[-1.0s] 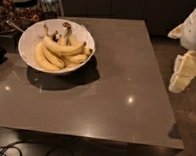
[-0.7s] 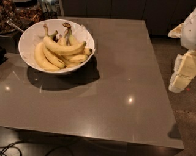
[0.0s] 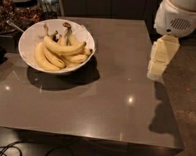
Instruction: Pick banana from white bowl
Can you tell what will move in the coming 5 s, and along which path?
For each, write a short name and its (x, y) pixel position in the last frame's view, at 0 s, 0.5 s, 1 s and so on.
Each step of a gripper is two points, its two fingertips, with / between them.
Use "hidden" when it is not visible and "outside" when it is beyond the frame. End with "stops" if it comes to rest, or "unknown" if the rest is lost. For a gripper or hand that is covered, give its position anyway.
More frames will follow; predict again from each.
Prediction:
robot gripper: (153, 77)/(155, 30) (133, 68)/(137, 26) (119, 64)/(124, 22) (100, 59)/(103, 17) (89, 55)/(91, 15) (79, 52)/(81, 15) (63, 50)/(65, 15) (57, 52)/(61, 19) (56, 52)/(65, 25) (58, 54)/(66, 29) (59, 56)/(68, 33)

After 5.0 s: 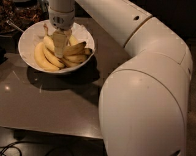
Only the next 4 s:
yellow banana: (62, 48) (62, 48) (62, 48) (62, 47) (61, 43) (60, 39) (58, 38) (56, 39) (49, 42)
robot gripper: (59, 56)/(68, 33) (61, 57)/(68, 38) (63, 55)/(66, 43) (63, 53)/(66, 44) (64, 51)/(67, 41) (65, 48)/(67, 38) (64, 48)/(66, 37) (61, 49)/(64, 38) (55, 54)/(58, 41)

